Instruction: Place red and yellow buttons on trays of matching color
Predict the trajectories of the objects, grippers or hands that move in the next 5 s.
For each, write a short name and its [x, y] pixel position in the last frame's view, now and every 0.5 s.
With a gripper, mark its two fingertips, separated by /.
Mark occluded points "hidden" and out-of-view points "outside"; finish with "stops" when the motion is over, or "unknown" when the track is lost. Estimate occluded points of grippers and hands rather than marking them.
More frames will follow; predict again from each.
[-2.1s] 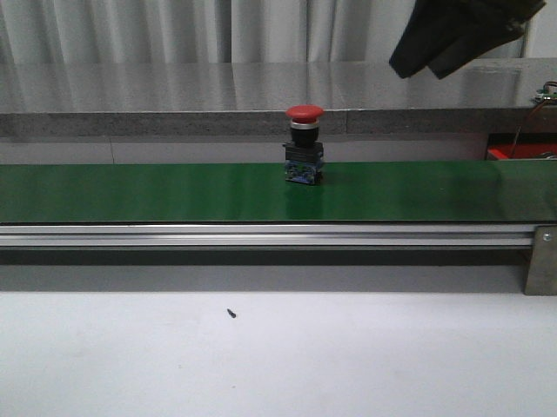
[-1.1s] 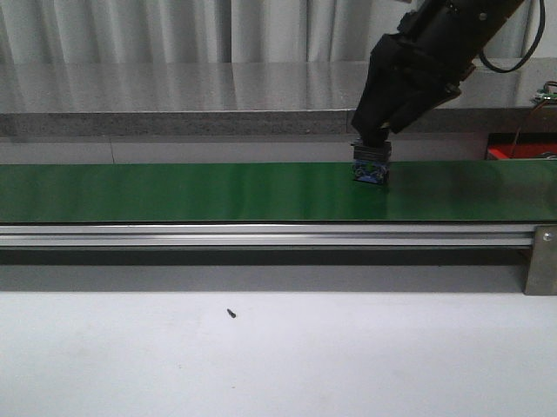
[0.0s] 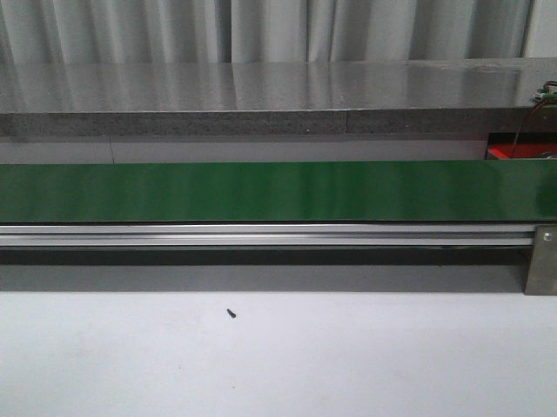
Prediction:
robot's right gripper: outside [553, 132]/outside [550, 154]/outside [551, 93]/outside outside outside outside stops

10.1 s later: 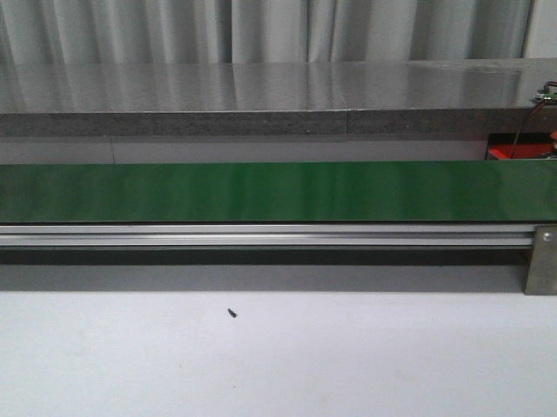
red push button: hidden hidden hidden hidden hidden [2, 154] [22, 154] [51, 153] [84, 153] [118, 153] [151, 152]

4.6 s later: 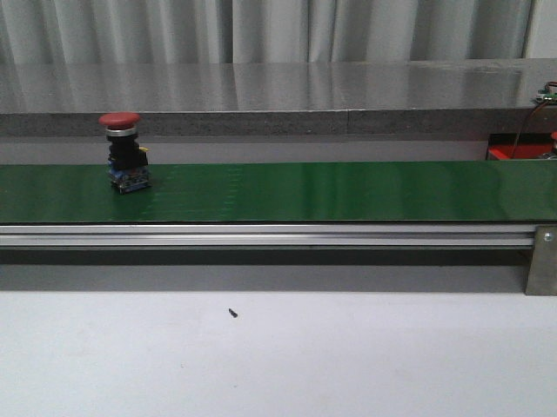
red push button: [125, 153] [157, 152] [187, 152] [219, 152] [251, 152] [284, 152] [318, 151] [351, 151] [385, 150] [422, 144] [454, 116]
yellow push button: hidden hidden hidden hidden hidden hidden [16, 156] [46, 156] [78, 155] [114, 155] [151, 155]
robot's right gripper: outside outside outside outside outside outside outside outside [429, 99]/[473, 101] [407, 125]/[438, 126] [474, 67]/[498, 70]

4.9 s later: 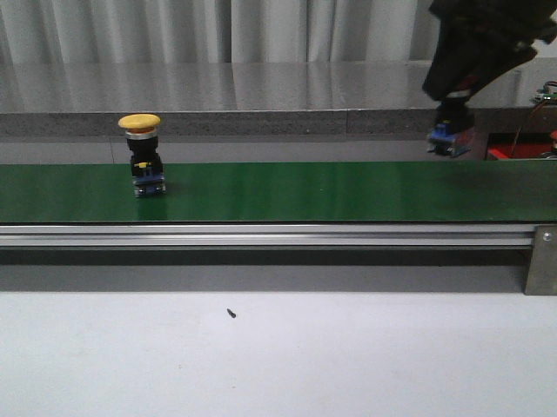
yellow push button: [144, 155] [178, 155] [213, 155] [247, 155] [281, 155] [317, 154] [355, 154] [391, 154] [427, 153] [463, 152] hidden
robot's right gripper: [439, 93]/[463, 95] outside outside outside outside outside outside [476, 37]/[523, 37] [435, 56]/[486, 59] [421, 131]/[469, 131] [470, 148]/[510, 149]

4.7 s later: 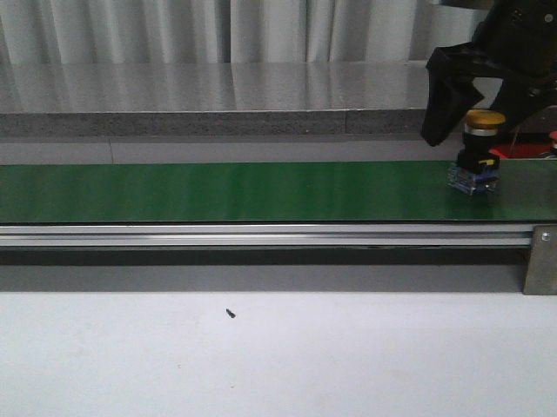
robot's right gripper: [438, 139]/[486, 139] [488, 152]/[516, 153] outside outside outside outside outside outside outside outside outside

